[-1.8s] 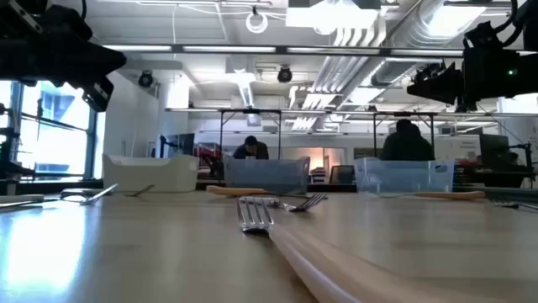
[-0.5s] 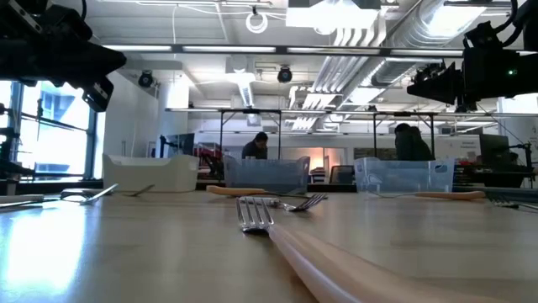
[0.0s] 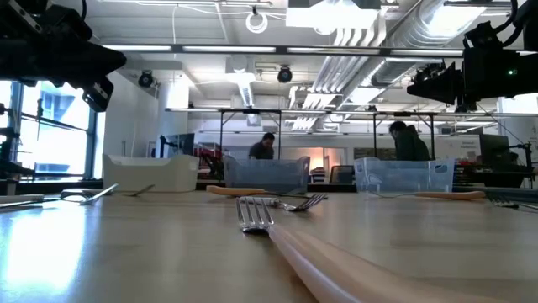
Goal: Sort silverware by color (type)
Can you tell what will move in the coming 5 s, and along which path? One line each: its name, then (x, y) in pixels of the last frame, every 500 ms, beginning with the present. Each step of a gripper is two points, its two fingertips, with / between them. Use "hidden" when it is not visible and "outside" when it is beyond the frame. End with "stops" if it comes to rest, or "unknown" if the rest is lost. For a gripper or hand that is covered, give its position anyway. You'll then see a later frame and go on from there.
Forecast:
wooden-handled fork: (429, 194) (429, 194) (429, 194) (429, 194) (429, 194) (429, 194) (429, 194) (429, 194) (430, 192) (427, 179) (404, 147)
robot's left gripper: (124, 60)/(122, 58) (124, 60)/(122, 58) (124, 58)/(123, 57) (126, 58)/(125, 57) (129, 55)/(129, 55) (132, 58)/(132, 58) (132, 64)/(132, 64) stops
robot's right gripper: (408, 92)/(408, 92) (408, 92)/(408, 92) (408, 92)/(408, 92) (408, 91)/(408, 91) (410, 85)/(410, 85) (412, 145)/(416, 145) (409, 174)/(415, 172) (421, 199)/(426, 197) (428, 203)/(429, 202) (420, 182)/(420, 182) (395, 143)/(395, 142)

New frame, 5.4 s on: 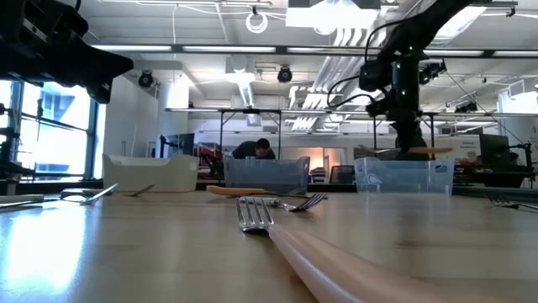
wooden-handled fork: (407, 150) (407, 165) (412, 181) (413, 185) stops
robot's left gripper: (132, 64)/(132, 64) (132, 64)/(132, 64) (132, 64)/(132, 64) (132, 64)/(132, 64) (133, 65)/(133, 65) (139, 68)/(139, 68) (149, 68)/(149, 68) (177, 107)/(177, 107) (147, 132)/(147, 132) (109, 166)/(108, 165) (120, 183)/(111, 183)
robot's right gripper: (404, 152)/(404, 152) (405, 168)/(406, 168) (407, 183)/(408, 182) (410, 186)/(412, 184) (401, 158)/(403, 157) (367, 125)/(367, 125) (343, 96)/(343, 96) (340, 84)/(340, 84) stops

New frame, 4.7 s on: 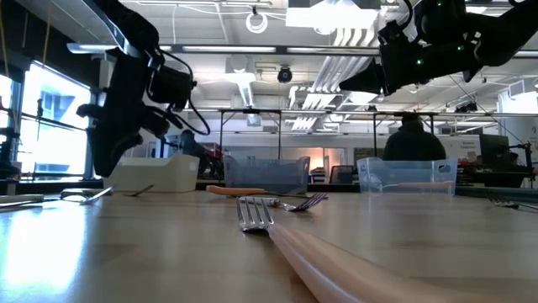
white-handled fork: (109, 192) (109, 192) (109, 192) (108, 192) (108, 191) (111, 181) (135, 156) (149, 141) hidden hidden hidden
robot's left gripper: (105, 176)/(100, 176) (119, 183)/(112, 183) (126, 184)/(120, 184) (121, 193)/(115, 193) (116, 194)/(114, 195) (125, 181)/(125, 181) (162, 136)/(162, 136) (166, 161)/(166, 161) (165, 169)/(165, 169) (161, 177)/(162, 177) (161, 181)/(162, 181)

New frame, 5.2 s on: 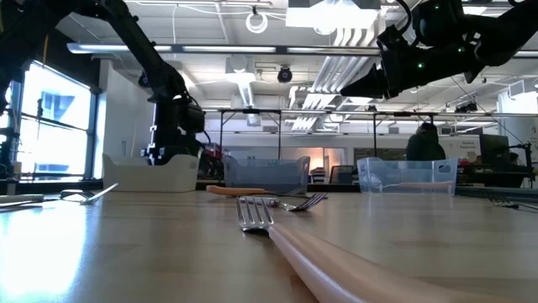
robot's left gripper: (160, 188)/(160, 188) (159, 164)/(165, 165) (138, 107)/(146, 106) (65, 103)/(73, 101) (53, 158)/(59, 157) (57, 188)/(85, 184) (48, 202)/(73, 200) (55, 197)/(65, 196) (100, 175)/(100, 175) (155, 152)/(155, 152) (186, 133)/(186, 133)

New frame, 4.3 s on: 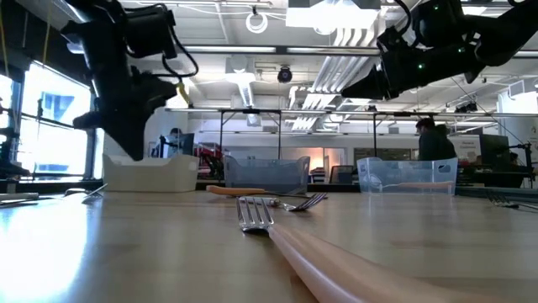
robot's left gripper: (141, 159)/(141, 159) (180, 137)/(180, 137) (186, 132)/(186, 132) (178, 124)/(178, 124) (157, 118)/(157, 118) (132, 114)/(133, 111) (96, 106)/(97, 105) (55, 127)/(57, 125) (58, 136)/(69, 133) (57, 147)/(73, 144) (60, 177)/(77, 175)
robot's right gripper: (342, 94)/(342, 94) (342, 97)/(342, 97) (343, 87)/(343, 87) (342, 82)/(342, 82) (331, 86)/(331, 86) (324, 89)/(324, 89) (322, 85)/(322, 85) stops

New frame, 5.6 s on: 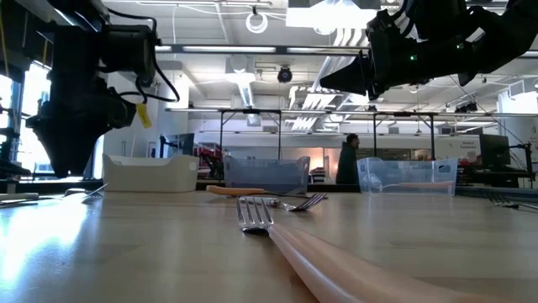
robot's left gripper: (63, 177)/(75, 176) (53, 185)/(67, 187) (44, 191)/(52, 194) (43, 192)/(46, 193) (45, 185)/(49, 186) (46, 176)/(55, 178) (48, 177)/(59, 179) (45, 176)/(54, 179) (36, 166)/(50, 167) (48, 168)/(63, 169) (59, 181)/(74, 184)

